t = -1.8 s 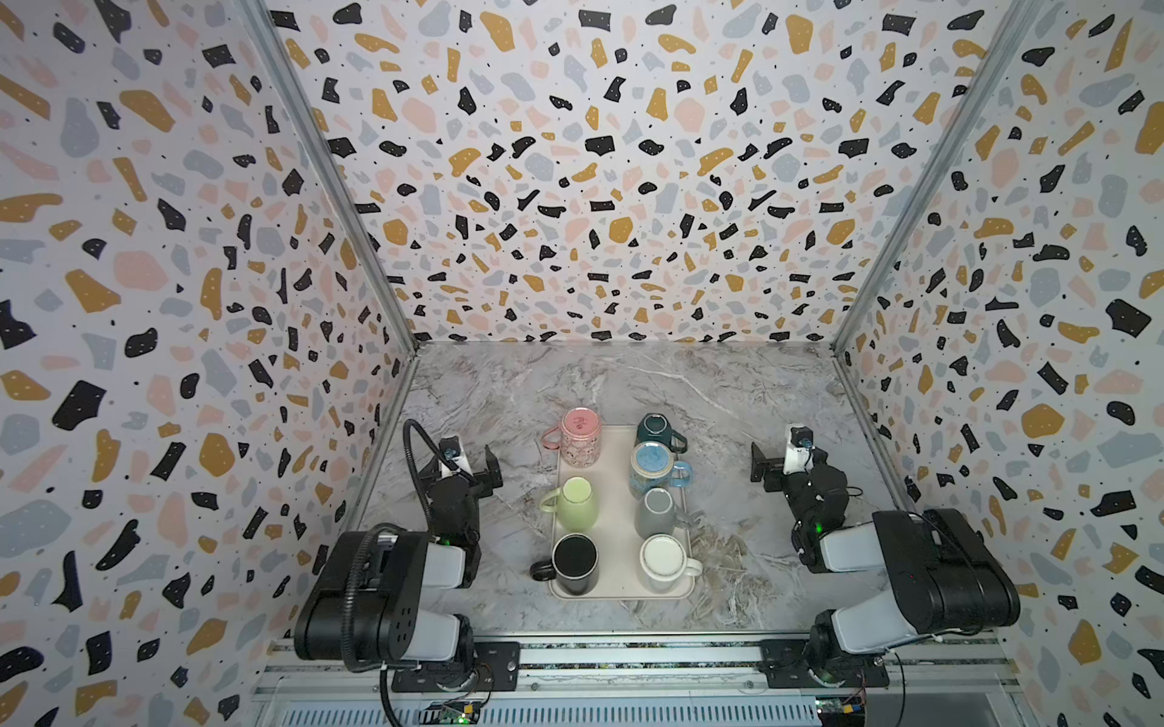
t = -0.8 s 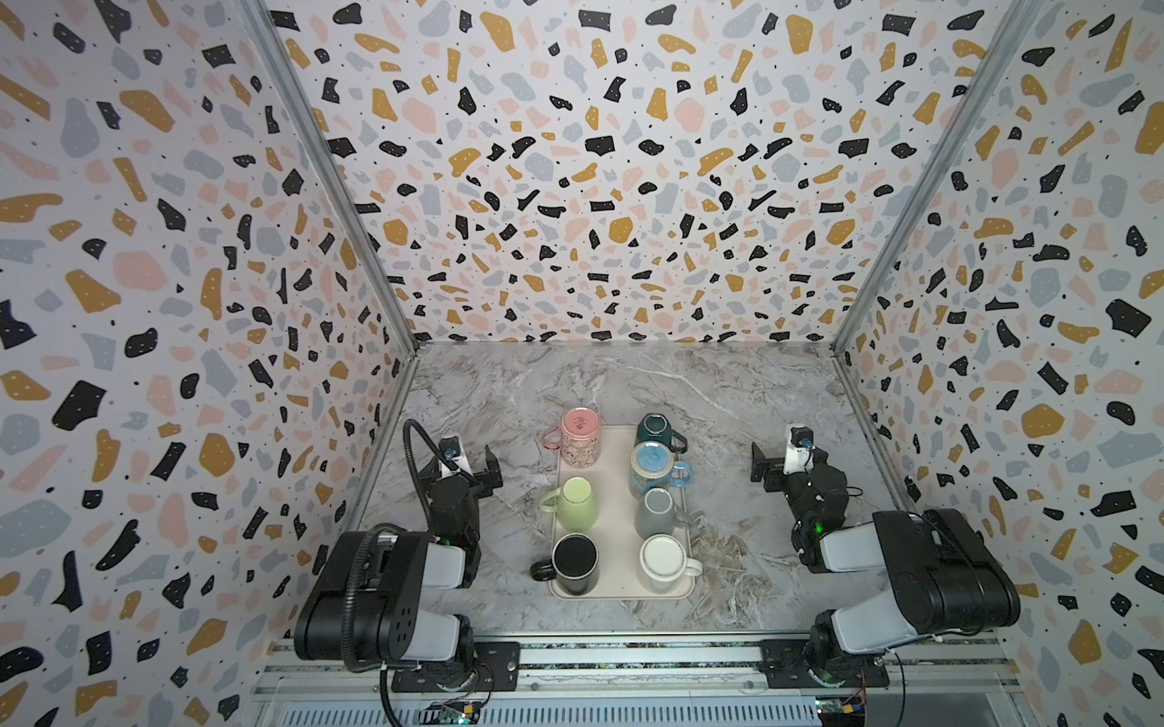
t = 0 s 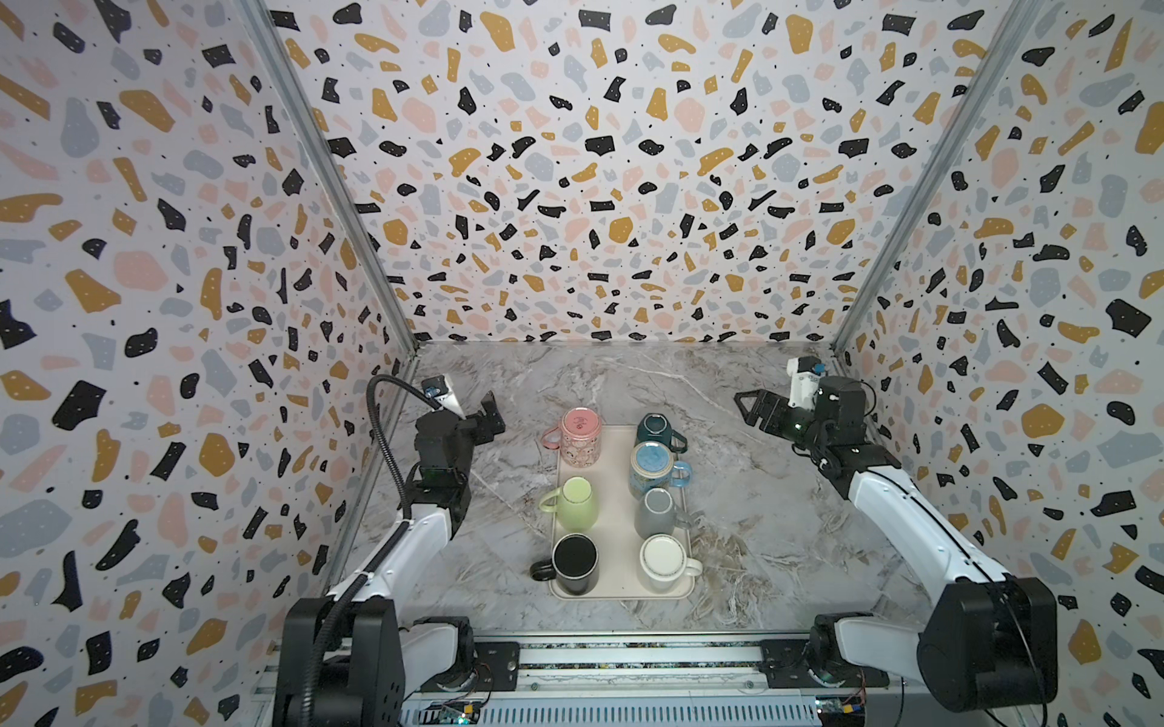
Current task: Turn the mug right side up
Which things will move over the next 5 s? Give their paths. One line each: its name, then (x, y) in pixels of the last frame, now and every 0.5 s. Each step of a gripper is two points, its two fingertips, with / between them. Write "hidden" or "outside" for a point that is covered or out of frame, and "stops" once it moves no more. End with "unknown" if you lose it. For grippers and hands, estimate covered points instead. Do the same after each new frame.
robot's right gripper: (736, 397)/(764, 407) (695, 422)/(701, 449) (689, 416)/(689, 441) (682, 426)/(682, 453) (679, 421)/(679, 447) (679, 416)/(678, 439) (677, 414)/(676, 432) (676, 412)/(674, 424) (669, 407)/(668, 412) (665, 403)/(665, 407) (659, 400)/(659, 403)

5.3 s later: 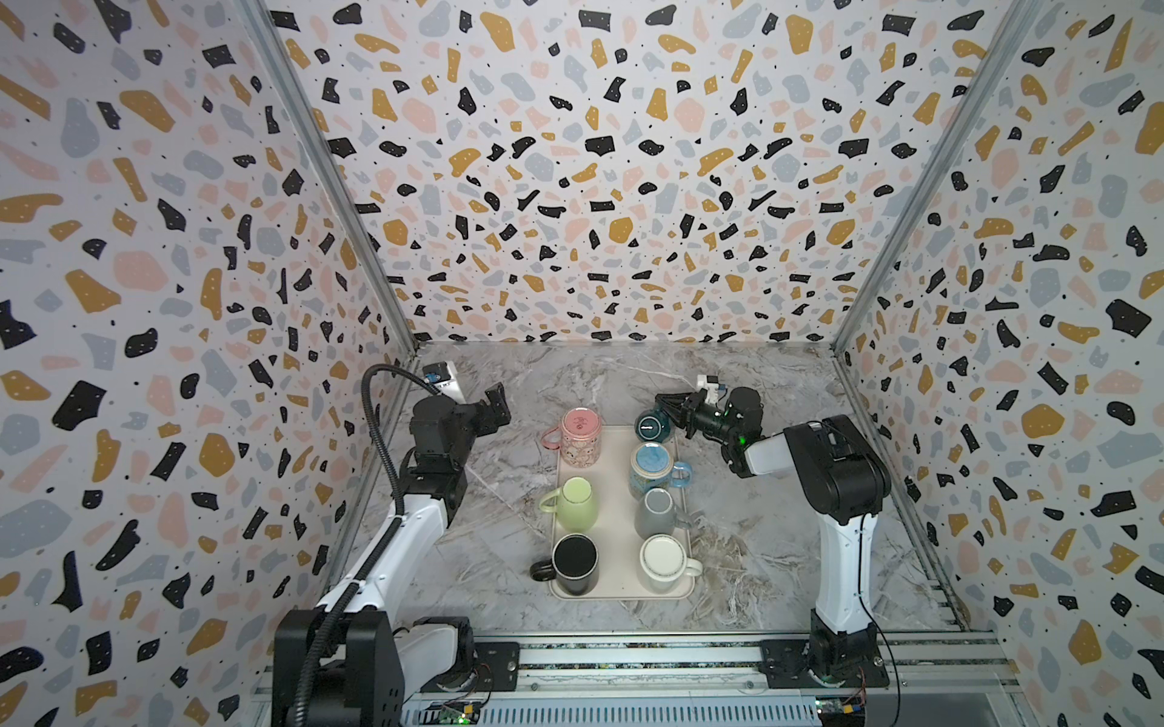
dark teal mug: (655, 425) (645, 404) (625, 392) (616, 398) (616, 400) stops
robot's left gripper: (459, 394)/(501, 385) (468, 359)/(510, 353) (511, 337)/(542, 338) (557, 372)/(581, 378) (571, 400)/(592, 408) (584, 413)/(599, 420) stops
robot's right gripper: (657, 396)/(657, 398) (639, 369)/(640, 371) (602, 387)/(603, 386) (597, 416)/(599, 413) (595, 434)/(596, 430) (591, 436)/(592, 432) (589, 438)/(590, 434) (588, 439)/(590, 434) (588, 442)/(588, 438) (590, 439)/(591, 435) (587, 443)/(591, 426)

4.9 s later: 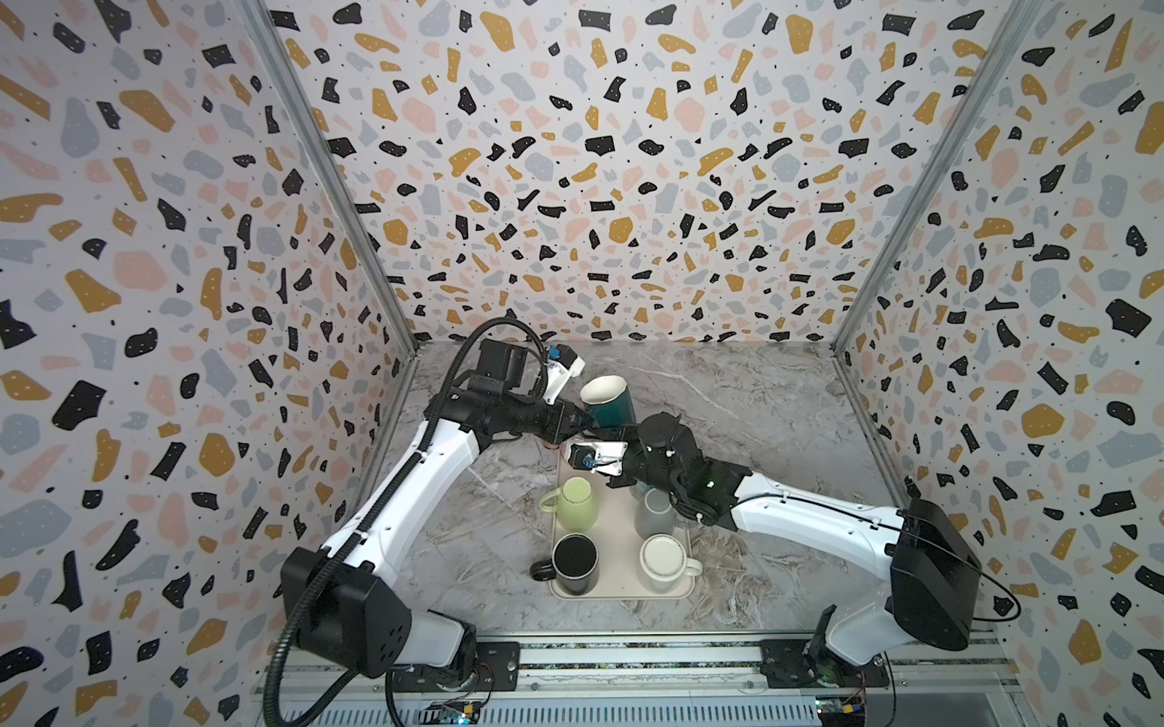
dark teal mug: (607, 400) (606, 396) (577, 369) (533, 354) (520, 374) (520, 378) (522, 379) (529, 377) stops
robot's left gripper: (590, 420)/(594, 422) (590, 411)/(594, 413) (565, 378)/(569, 379) (529, 362)/(533, 362) (518, 382)/(523, 382) (516, 380)/(521, 380) (519, 383)/(523, 383) (530, 384)/(534, 383) (533, 382)/(537, 382) stops
robot's right gripper: (587, 443)/(591, 427) (593, 440)/(600, 416) (614, 420)/(628, 394) (649, 412)/(670, 389) (652, 421)/(673, 399) stops

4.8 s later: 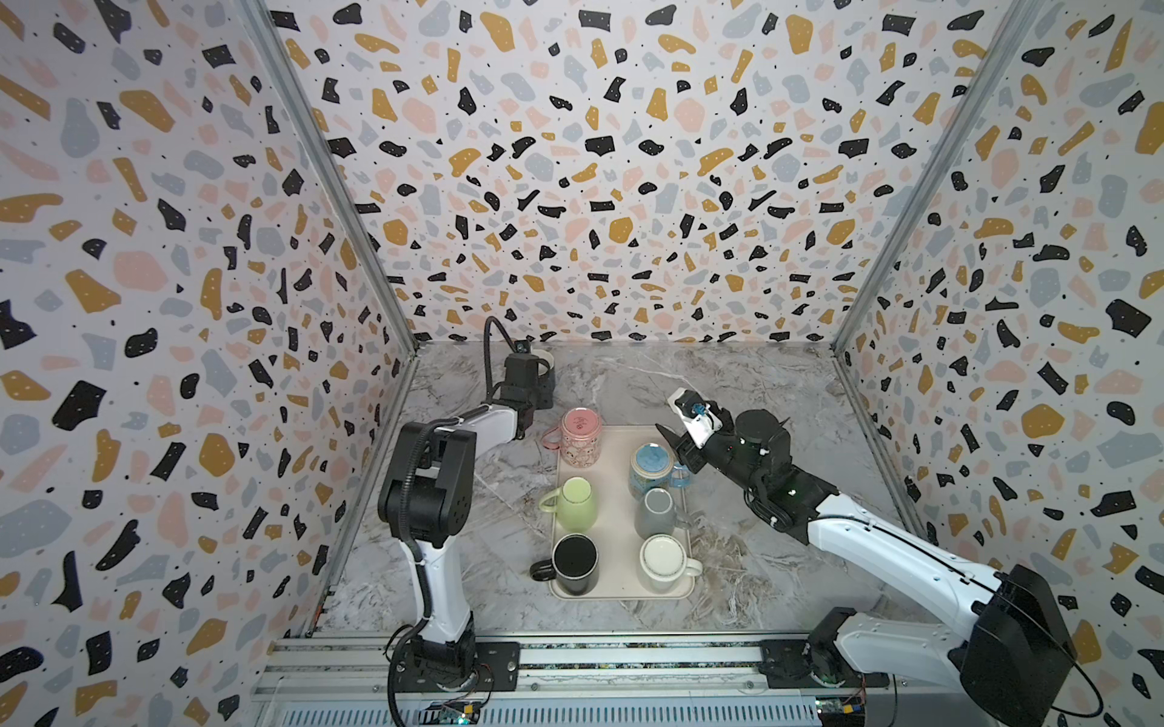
robot's left gripper: (527, 382)/(541, 381) (518, 378)/(547, 375) (512, 371)/(547, 367) (508, 371)/(545, 366) (506, 379)/(544, 373) stops
robot's right gripper: (658, 425)/(681, 402) (657, 426)/(682, 402) (652, 409)/(684, 386) (695, 414)/(716, 419) (701, 460)/(707, 482) (699, 454)/(695, 484) (696, 456)/(688, 485) (687, 450)/(677, 477) (683, 446)/(674, 469) (682, 442)/(674, 463) (681, 433)/(674, 451)

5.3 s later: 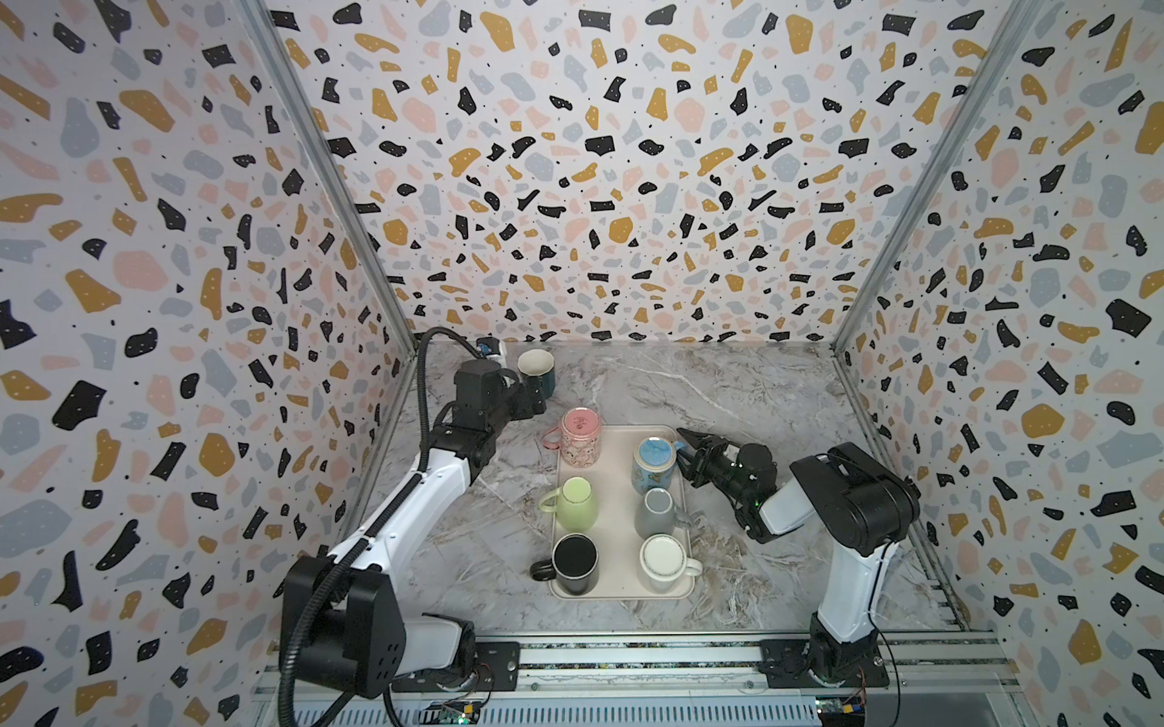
light blue mug with yellow interior: (657, 465) (658, 462) (655, 460) (655, 458) (654, 450) (649, 443) (649, 439) (649, 434) (644, 414) (638, 402) (629, 409)
robot's left gripper: (502, 385)/(541, 379) (501, 384)/(541, 379) (501, 384)/(540, 379) (501, 385)/(540, 380) (501, 385)/(541, 380) (502, 385)/(542, 380) (502, 385)/(542, 380) (505, 381)/(544, 377) (514, 362)/(552, 359) (549, 370)/(578, 374) (582, 387)/(603, 394)
robot's right gripper: (681, 429)/(674, 447) (677, 427)/(671, 442) (672, 425)/(669, 432) (672, 423)/(669, 429) (666, 410)/(664, 415) (658, 406)/(656, 410) (650, 403)/(650, 406) (642, 403)/(643, 406) (623, 399)/(626, 399) (614, 423)/(617, 419) (604, 440)/(606, 434)

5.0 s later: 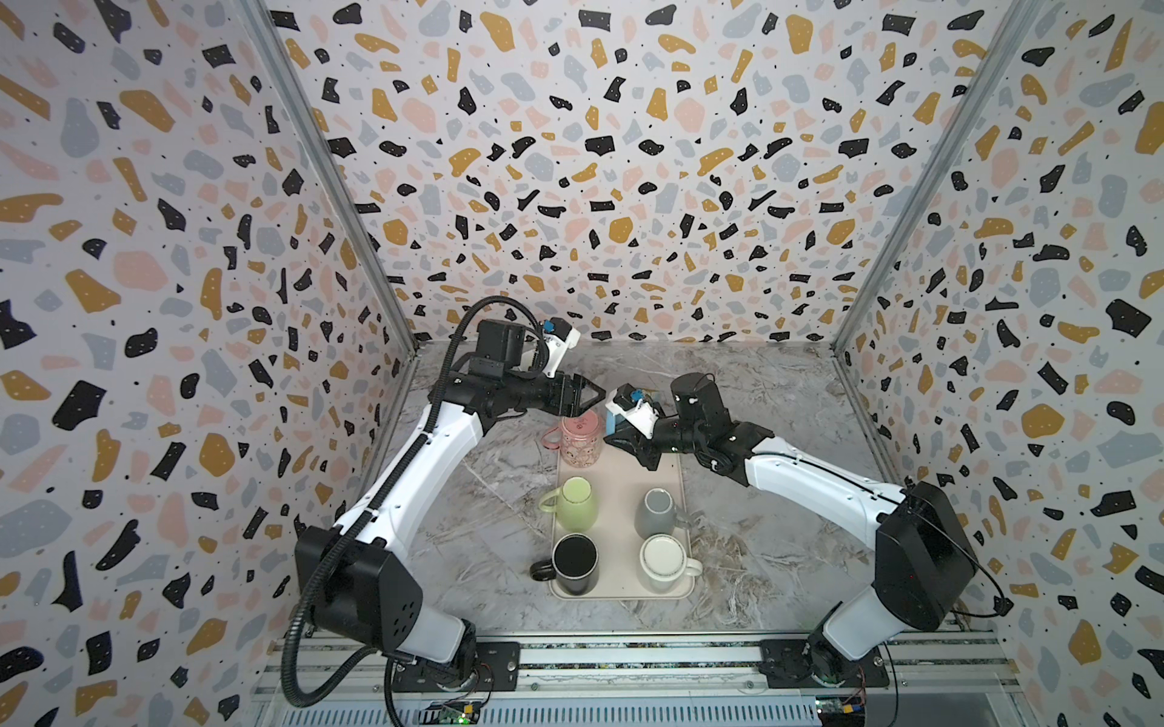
light blue mug with yellow interior: (629, 409) (628, 411) (627, 413) (625, 413) (624, 413) (622, 413) (624, 413) (626, 411) (626, 404) (637, 373) (631, 360)
robot's left gripper: (582, 387)/(603, 394) (598, 402)/(616, 408) (598, 404)/(614, 409) (597, 405)/(611, 409) (600, 410)/(612, 414) (602, 415)/(611, 418) (606, 420)/(611, 422) (608, 420)/(612, 421) (609, 412)/(613, 413) (624, 375)/(629, 376) (610, 357)/(615, 358)
robot's right gripper: (604, 440)/(606, 434) (599, 440)/(601, 434) (598, 447)/(599, 440) (596, 454)/(598, 447) (598, 453)/(599, 446) (596, 455)/(597, 448) (597, 454)/(598, 447) (598, 452)/(599, 446) (602, 448)/(606, 432) (615, 432)/(624, 410) (644, 431)/(655, 411)

